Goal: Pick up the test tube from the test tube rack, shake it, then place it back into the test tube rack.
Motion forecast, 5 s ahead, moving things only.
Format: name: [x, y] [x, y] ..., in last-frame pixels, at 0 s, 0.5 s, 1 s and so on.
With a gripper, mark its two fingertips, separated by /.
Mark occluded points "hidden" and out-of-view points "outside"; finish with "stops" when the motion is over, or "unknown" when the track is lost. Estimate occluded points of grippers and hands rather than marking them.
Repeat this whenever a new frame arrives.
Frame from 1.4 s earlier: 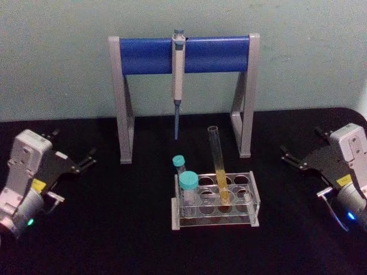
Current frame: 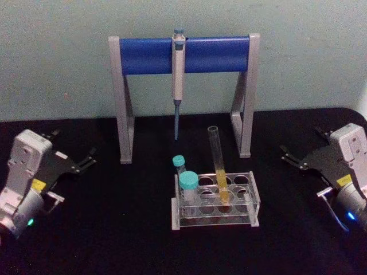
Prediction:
robot's right gripper: [285, 147]/[317, 129] [285, 145]/[318, 127] [266, 145]/[297, 125] [238, 147]/[265, 125] [215, 155]/[239, 131] [207, 156]/[229, 133] [204, 157]/[226, 134] [205, 157]/[227, 134] [208, 153]/[222, 138] [213, 148]/[219, 143] [213, 148]/[219, 143]

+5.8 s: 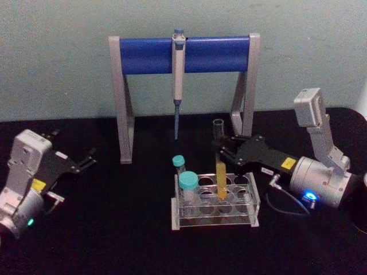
glass test tube with yellow liquid: [220, 160] [228, 133] [229, 125] [223, 128] [238, 137] [248, 127] [251, 117] [255, 125] [258, 133] [257, 140] [247, 145]
robot's right gripper: [215, 142]/[220, 136] [226, 115]/[232, 110] [229, 108]/[235, 103] [221, 112]/[227, 106] [233, 127]/[237, 120] [251, 109]/[257, 102] [244, 96]/[250, 92] [235, 107]/[240, 102] [249, 130]/[254, 123] [254, 112]/[260, 106] [233, 111]/[239, 105]

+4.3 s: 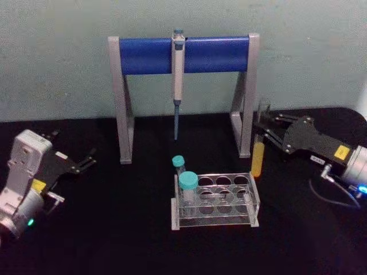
glass test tube with yellow liquid: [260, 137] [251, 143] [242, 149] [234, 151] [231, 143] [228, 135] [231, 145] [249, 135] [242, 122] [232, 129] [229, 137]
robot's right gripper: [257, 122]/[262, 115] [243, 108]/[249, 102] [227, 117]/[232, 111] [239, 137]/[243, 129] [246, 117]/[252, 111] [231, 110]/[237, 104] [227, 130]/[231, 123] [250, 121]/[255, 114] [243, 103]/[249, 99] [228, 112]/[234, 106] [227, 122]/[232, 115]

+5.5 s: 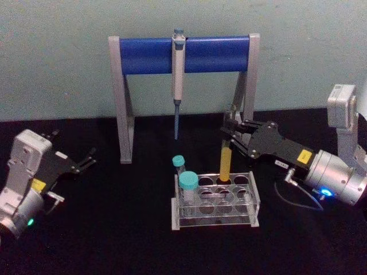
glass test tube with yellow liquid: [227, 143] [225, 148] [224, 150] [223, 154] [221, 159] [220, 164] [220, 166] stops
robot's right gripper: [224, 128]/[229, 121] [221, 133]/[226, 126] [220, 136]/[225, 129] [219, 140]/[224, 133] [217, 144]/[222, 137] [215, 150]/[220, 143] [215, 152]/[220, 146] stops

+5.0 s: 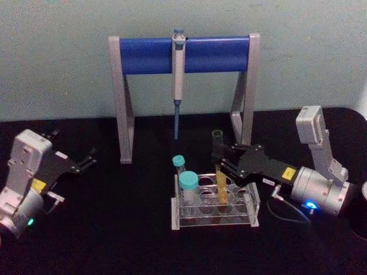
robot's right gripper: [215, 153]/[220, 146] [209, 159]/[224, 140] [208, 163]/[227, 137] [214, 148]/[235, 123] [248, 124]/[279, 109] [252, 142]/[283, 130] stops

